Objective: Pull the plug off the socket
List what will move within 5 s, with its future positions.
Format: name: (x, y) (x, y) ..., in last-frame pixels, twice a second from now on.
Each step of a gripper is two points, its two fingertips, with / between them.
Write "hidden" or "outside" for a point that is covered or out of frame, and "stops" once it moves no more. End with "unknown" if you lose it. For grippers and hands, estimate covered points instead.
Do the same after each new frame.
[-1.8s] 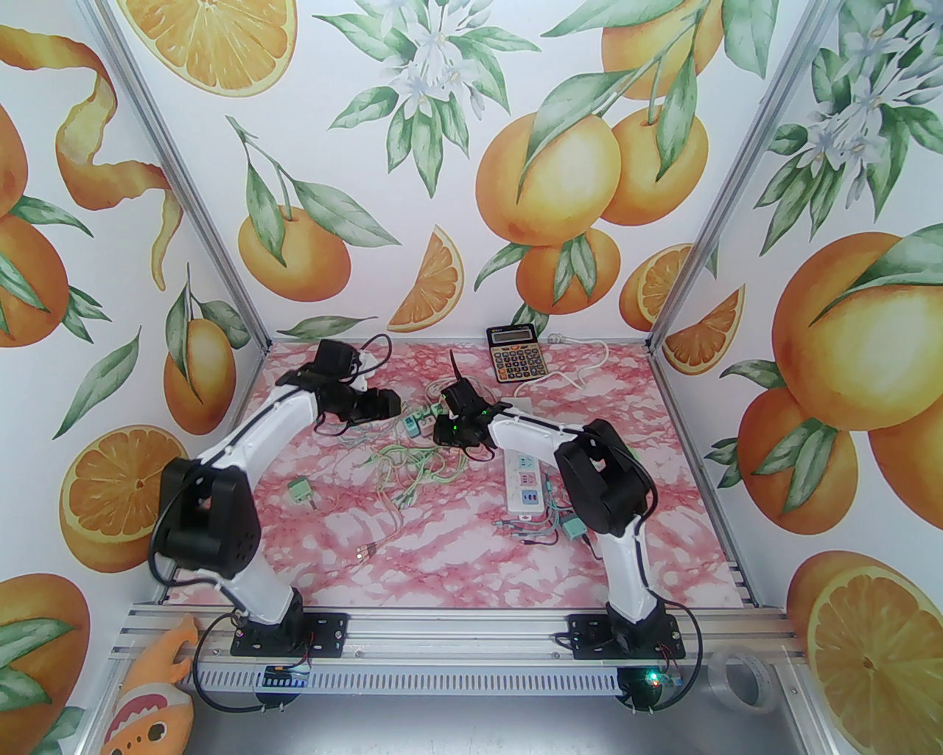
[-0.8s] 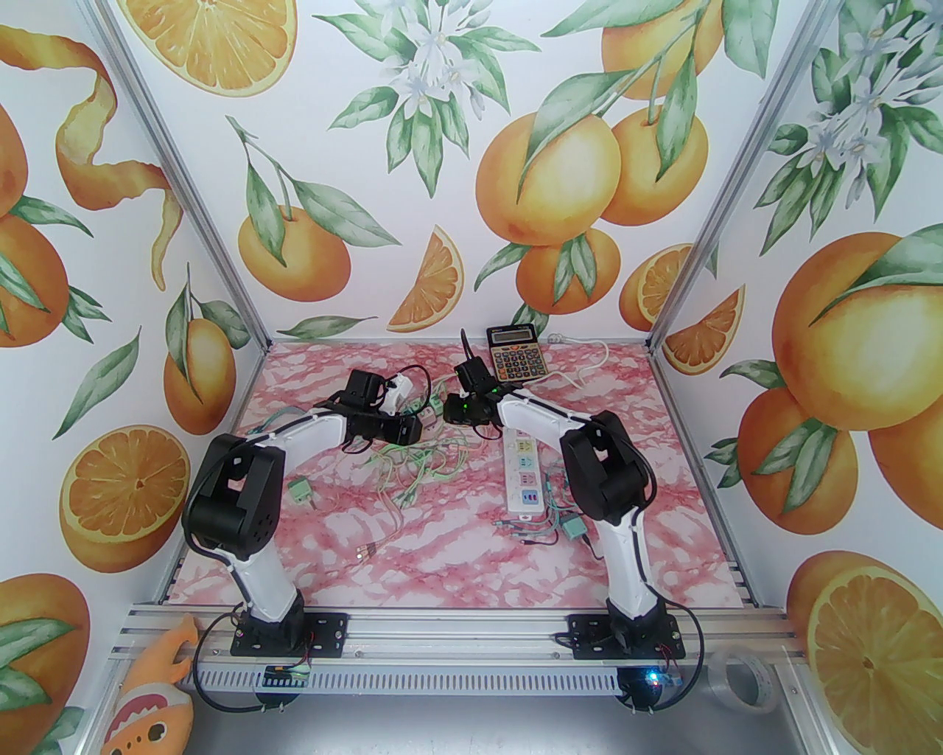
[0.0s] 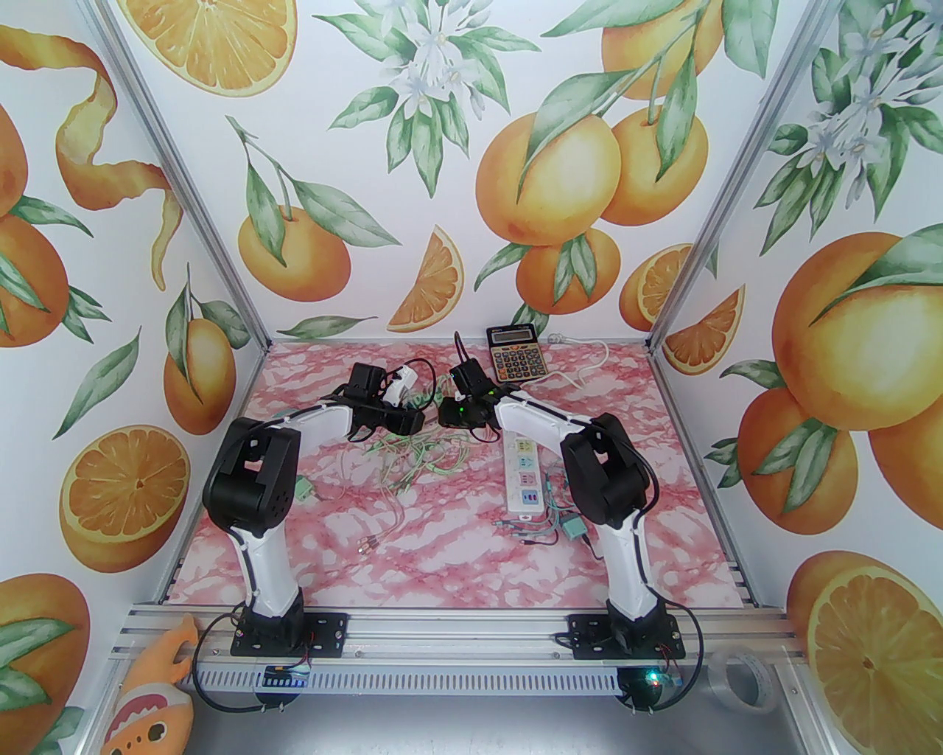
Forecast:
left gripper: (424, 426)/(423, 416) (438, 435)/(440, 423) stops

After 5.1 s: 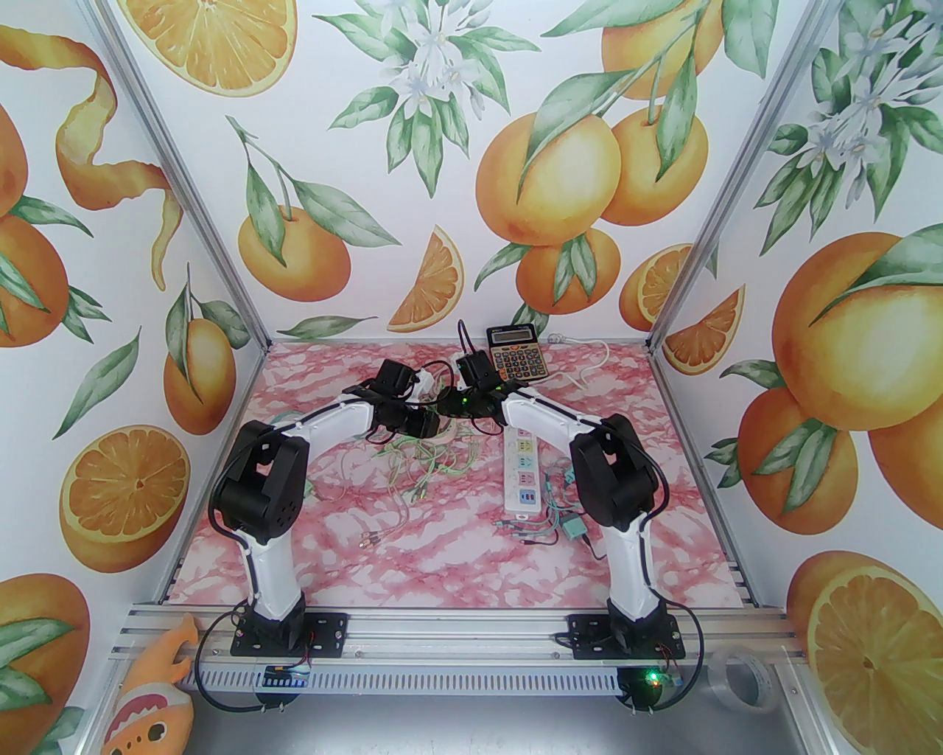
left gripper: (438, 429)/(439, 419) (441, 432)/(445, 422) (434, 429)/(436, 418) (436, 430)/(440, 419) (427, 417)/(429, 407) (370, 423)/(370, 413) (376, 439)/(376, 429) (381, 437)/(381, 423) (394, 433)/(393, 417) (417, 428)/(415, 413) (401, 413)/(398, 400)
right gripper: (436, 408)/(439, 398) (438, 408)/(441, 398) (433, 410)/(436, 400) (435, 411)/(438, 401) (435, 411)/(438, 401) (435, 411)/(438, 401) (435, 411)/(438, 401) (434, 413)/(437, 403) (435, 419)/(437, 408) (439, 432)/(439, 417) (422, 436)/(419, 422)

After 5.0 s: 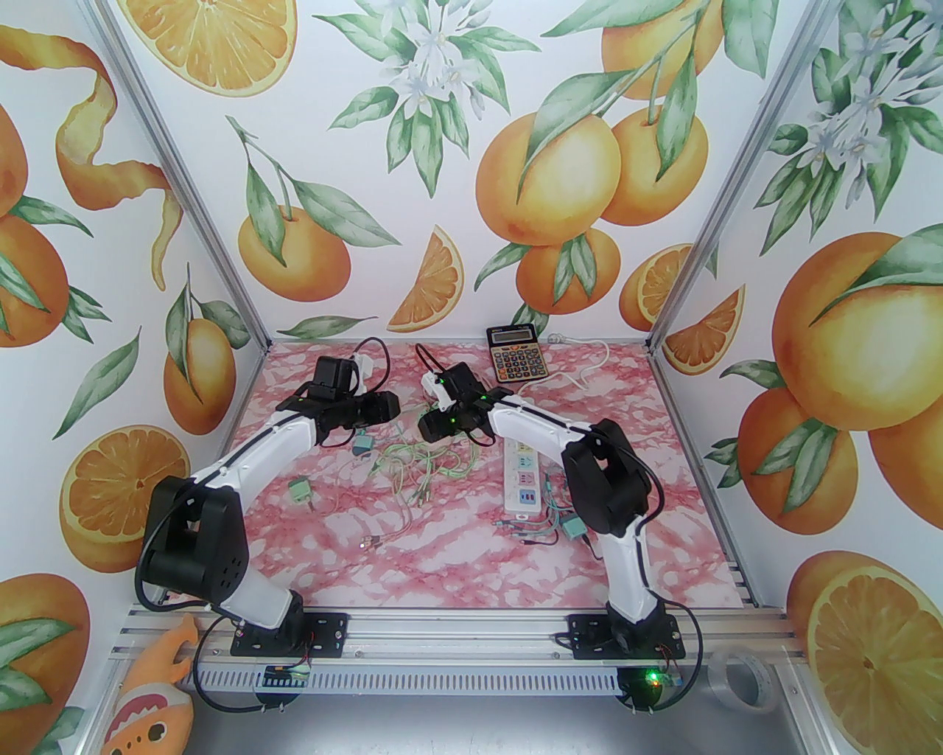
left gripper: (401, 413)/(398, 400) (401, 411)/(398, 398) (414, 411)/(414, 398) (423, 412)/(424, 400) (427, 413)/(428, 403) stops

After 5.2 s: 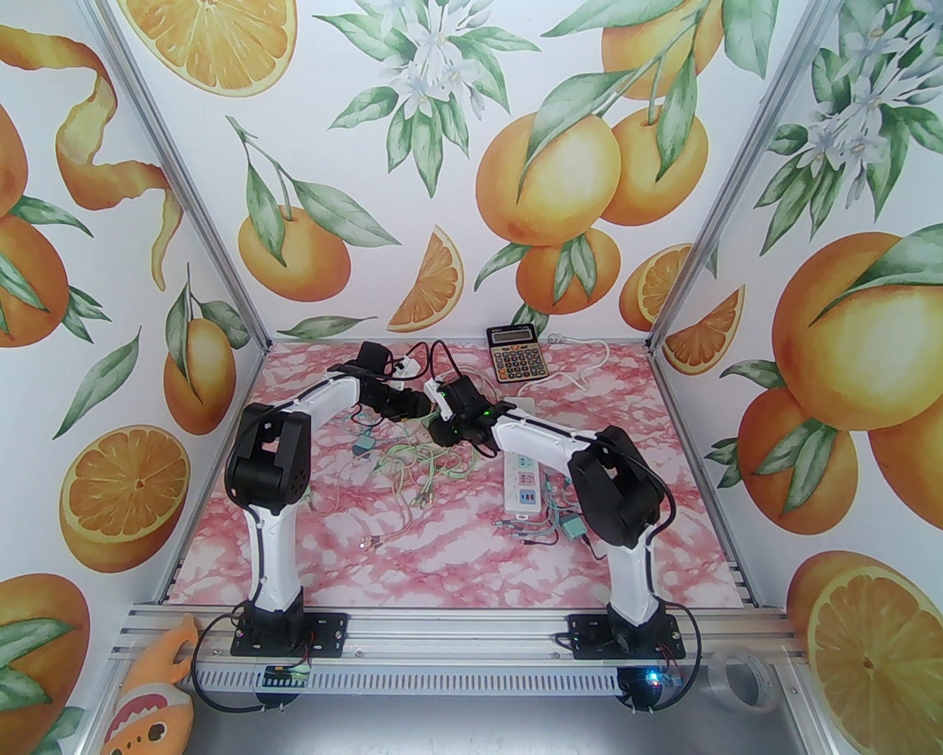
green socket adapter: (427, 417) (434, 417) (434, 417) (434, 417) (433, 417) (434, 417) (436, 417) (436, 415) (443, 413) (449, 411) (450, 410)
right gripper: (432, 435)/(429, 425) (440, 431)/(437, 421) (440, 428)/(437, 418) (439, 424)/(437, 415) (438, 424)/(435, 415) (440, 442)/(437, 433) (452, 477)/(449, 468) (449, 478)/(447, 467) (455, 455)/(454, 442) (461, 432)/(460, 417) (458, 422)/(459, 407)

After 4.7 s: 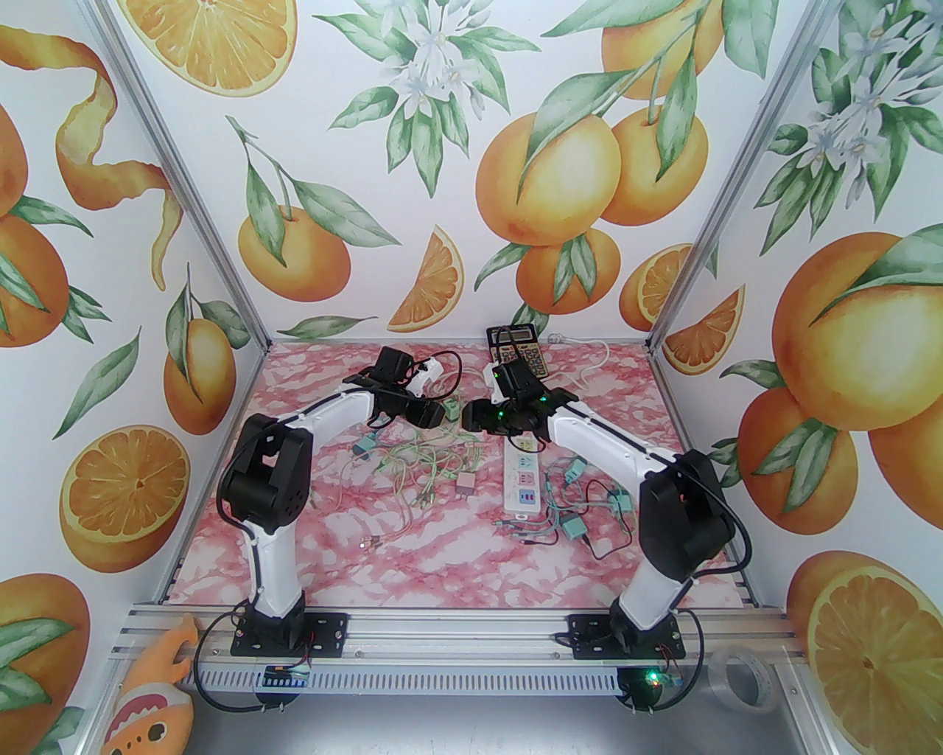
right gripper: (463, 425)/(463, 408) (456, 421)/(457, 406) (449, 417)/(451, 404) (444, 416)/(447, 404) (445, 414)/(448, 402) (447, 406)/(450, 394) (446, 405)/(449, 394) (446, 412)/(448, 401) (444, 417)/(446, 407) stops

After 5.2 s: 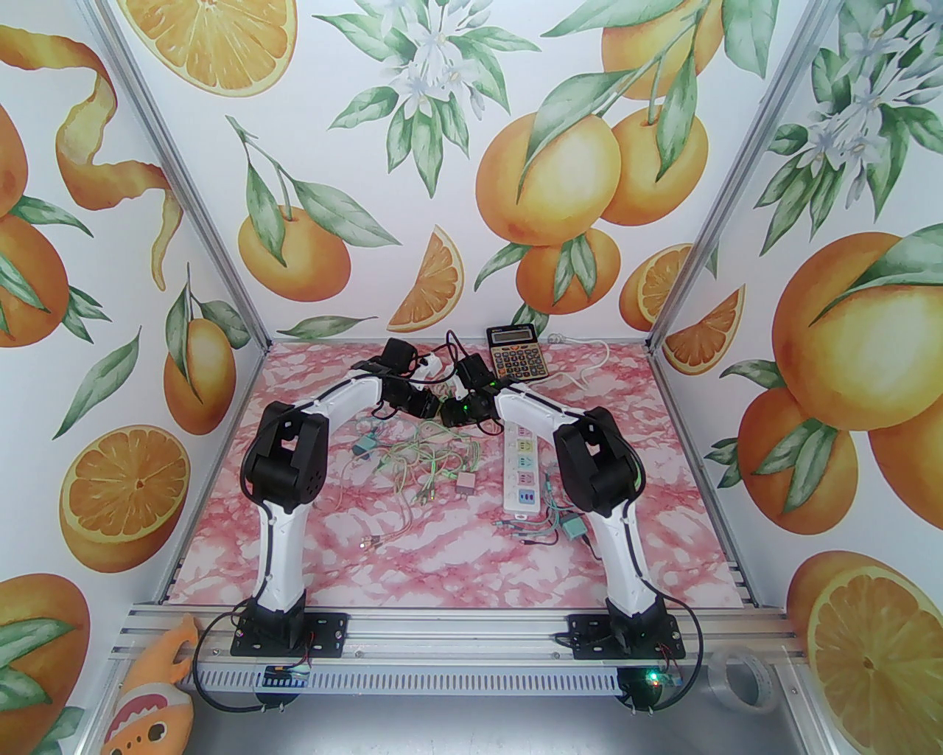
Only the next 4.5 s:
pink charger plug: (466, 482) (466, 482) (466, 482) (466, 482) (466, 482) (466, 482) (466, 482) (466, 482) (461, 463) (461, 463)
green socket adapter: (439, 408) (440, 408) (440, 408) (438, 407) (438, 407) (441, 408) (443, 408) (446, 398) (448, 381) (449, 380)
light green cable bundle: (427, 463) (427, 463) (427, 463) (427, 463) (427, 463) (427, 463) (429, 462) (430, 459) (430, 441) (430, 441)
pink multi-head cable: (392, 501) (392, 501) (392, 501) (392, 501) (392, 501) (392, 501) (392, 501) (393, 498) (408, 478) (408, 478)
left gripper: (435, 413)/(439, 404) (435, 413)/(440, 404) (436, 413)/(440, 404) (434, 411)/(438, 403) (433, 411)/(438, 402) (436, 413)/(441, 404) (439, 414)/(443, 406) (439, 408)/(443, 398) (441, 391)/(445, 381) (442, 392)/(446, 382)
right gripper: (441, 419)/(441, 408) (441, 419)/(441, 408) (441, 419)/(441, 408) (441, 418)/(441, 408) (440, 418)/(440, 408) (441, 419)/(441, 408) (441, 420)/(442, 410) (445, 416)/(449, 404) (444, 403)/(448, 391) (445, 397)/(449, 386)

